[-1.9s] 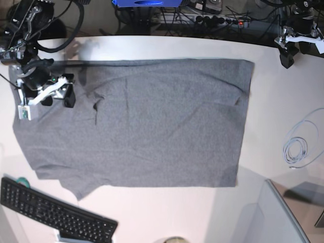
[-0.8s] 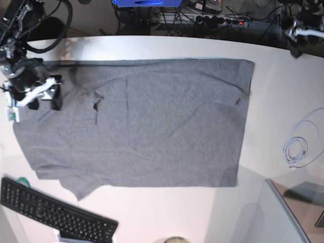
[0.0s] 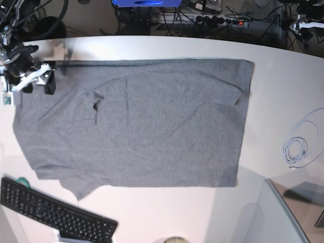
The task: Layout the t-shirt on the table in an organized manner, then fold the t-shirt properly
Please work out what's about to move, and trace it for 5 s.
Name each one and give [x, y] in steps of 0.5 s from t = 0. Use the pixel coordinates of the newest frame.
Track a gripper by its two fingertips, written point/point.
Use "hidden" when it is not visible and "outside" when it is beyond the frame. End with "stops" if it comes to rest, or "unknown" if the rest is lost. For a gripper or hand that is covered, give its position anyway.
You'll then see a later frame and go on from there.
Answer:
grey t-shirt: [132, 124] [132, 124] [132, 124] [132, 124] [132, 123] [130, 120] [136, 114] [138, 101] stops
robot's left gripper: [318, 38]/[303, 50] [279, 71]/[257, 77] [256, 71]/[237, 78] [244, 70]/[243, 70] [245, 68]/[244, 68] [246, 68]/[245, 68] [266, 79]/[265, 79] [256, 49]/[255, 49] [260, 58]/[259, 58] [260, 51]/[260, 52] [309, 54]/[289, 59]
robot's right gripper: [49, 96]/[30, 94] [47, 96]/[29, 94] [25, 93]/[8, 88] [26, 67]/[15, 56] [21, 77]/[13, 65] [11, 75]/[11, 75] [4, 91]/[3, 91] [19, 68]/[18, 68] [19, 66]/[19, 66] [18, 73]/[9, 62] [9, 99]/outside

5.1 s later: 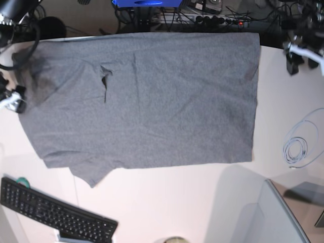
grey t-shirt: [139, 102] [139, 102] [135, 105] [131, 108] [131, 108] [131, 108] [131, 108] [144, 106] [148, 105] stops
robot's left gripper: [306, 70]/[289, 74] [256, 110]/[255, 110] [222, 124]/[222, 124] [243, 130]/[243, 130] [240, 96]/[240, 96] [242, 79]/[242, 79] [253, 91]/[253, 91] [261, 75]/[261, 75] [270, 88]/[270, 88] [283, 80]/[283, 81] [282, 75]/[282, 75]
robot's right gripper: [20, 113]/[6, 107] [28, 119]/[28, 119] [22, 115]/[21, 115] [12, 115]/[12, 115] [10, 154]/outside [22, 144]/[10, 136] [23, 158]/[11, 150] [27, 155]/[15, 147] [41, 159]/[29, 152] [49, 153]/[35, 147] [42, 153]/[28, 148]

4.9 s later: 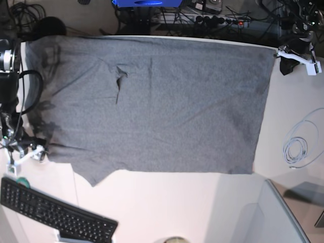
robot's left gripper: [283, 74]/[283, 74] [282, 75]/[282, 75] [282, 75]/[282, 75] [282, 76]/[282, 76] [287, 79]/[287, 79] [288, 78]/[288, 78] [288, 79]/[288, 79] [287, 80]/[287, 80] [274, 112]/[273, 112] [264, 128]/[249, 135] [251, 129]/[251, 130]
robot's right gripper: [41, 161]/[28, 156] [38, 146]/[31, 143] [39, 144]/[38, 143] [52, 111]/[52, 111] [60, 141]/[45, 137] [56, 136]/[44, 130] [65, 136]/[53, 131] [64, 134]/[64, 133] [61, 143]/[60, 143] [62, 139]/[62, 139] [62, 138]/[61, 138]

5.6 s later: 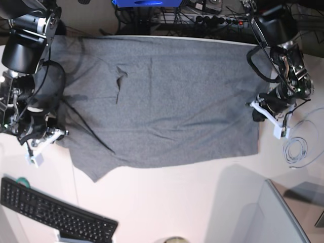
grey t-shirt: [153, 101] [151, 96] [151, 95] [151, 95] [151, 95] [151, 97] [151, 103] [149, 105] [147, 98] [146, 91] [145, 87]
robot's left gripper: [256, 119]/[255, 119] [261, 100]/[260, 100] [280, 111]/[269, 112] [275, 128]/[257, 135] [265, 128]/[250, 138] [255, 133]/[254, 134] [247, 164]/[246, 164] [248, 172]/[247, 172] [251, 145]/[250, 145] [259, 130]/[258, 130] [264, 129]/[263, 129]
robot's right gripper: [61, 139]/[61, 139] [62, 139]/[62, 138] [63, 139]/[62, 139] [62, 138]/[62, 138] [61, 139]/[61, 139] [61, 142]/[60, 142] [48, 163]/[48, 162] [53, 160]/[53, 160] [52, 145]/[52, 145] [45, 135]/[45, 135] [46, 126]/[46, 126]

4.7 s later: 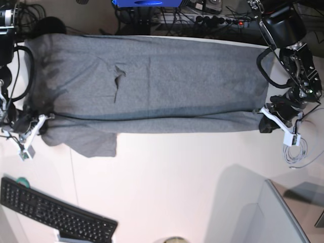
grey t-shirt: [145, 89] [146, 85] [146, 83] [146, 80] [146, 79] [145, 77] stops
robot's left gripper: [263, 131]/[262, 131] [263, 123]/[262, 123] [263, 110]/[262, 109] [263, 108]/[262, 108] [264, 109]/[263, 109] [262, 98]/[261, 98] [259, 93]/[258, 93] [258, 91]/[257, 91] [294, 91]/[276, 92] [310, 76]/[294, 80] [307, 74]/[291, 78]
robot's right gripper: [44, 134]/[44, 134] [47, 123]/[47, 123] [45, 105]/[45, 105] [45, 105]/[45, 105] [39, 101]/[39, 102] [44, 93]/[43, 93] [45, 89]/[45, 89] [49, 86]/[41, 87] [48, 114]/[29, 117] [71, 136]/[54, 139] [85, 129]/[69, 132]

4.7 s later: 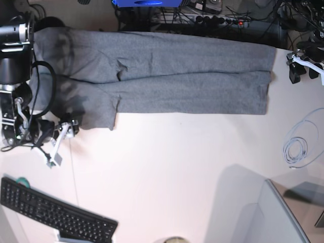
grey t-shirt: [145, 75] [145, 75] [145, 75] [147, 74] [147, 74] [147, 74] [142, 81] [136, 91] [131, 100] stops
robot's left gripper: [310, 77]/[293, 81] [304, 71]/[288, 75] [305, 71]/[289, 75] [305, 72]/[289, 76] [305, 74]/[290, 79] [305, 75]/[290, 79] [264, 88]/[264, 88] [228, 99]/[228, 99] [213, 122]/[213, 122] [229, 127]/[229, 127] [228, 94]/[228, 94]
robot's right gripper: [77, 134]/[60, 137] [78, 129]/[74, 130] [77, 129]/[76, 129] [84, 93]/[83, 93] [87, 66]/[87, 66] [82, 67]/[70, 71] [50, 89]/[50, 89] [45, 102]/[44, 102] [35, 110]/[34, 110] [34, 108]/[34, 108] [33, 106]/[33, 106]

